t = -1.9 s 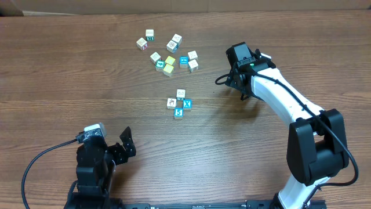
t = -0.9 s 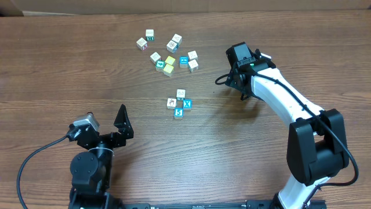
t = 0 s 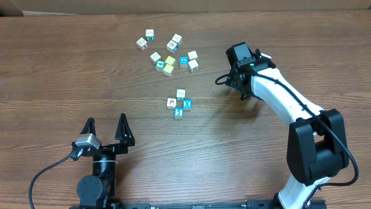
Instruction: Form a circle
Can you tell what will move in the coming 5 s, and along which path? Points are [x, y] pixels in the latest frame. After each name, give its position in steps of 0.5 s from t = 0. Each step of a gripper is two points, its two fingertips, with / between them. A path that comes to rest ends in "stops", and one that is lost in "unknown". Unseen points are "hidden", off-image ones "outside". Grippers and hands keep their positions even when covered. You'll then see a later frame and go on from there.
robot's left gripper: [93, 119]/[122, 115] [98, 125]/[125, 120] stops

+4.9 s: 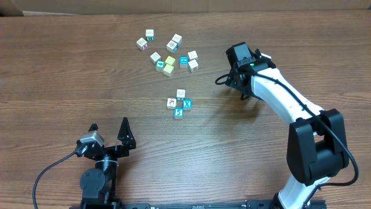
robot's right gripper: [238, 81]/[264, 90] [238, 81]/[264, 90] [238, 81]/[264, 90] [240, 68]/[267, 80] [251, 56]/[279, 71] [260, 64]/[289, 81] [256, 94]/[284, 107] [248, 70]/[270, 84] [257, 87]/[276, 97] [263, 99]/[281, 109] [267, 107]/[285, 117]

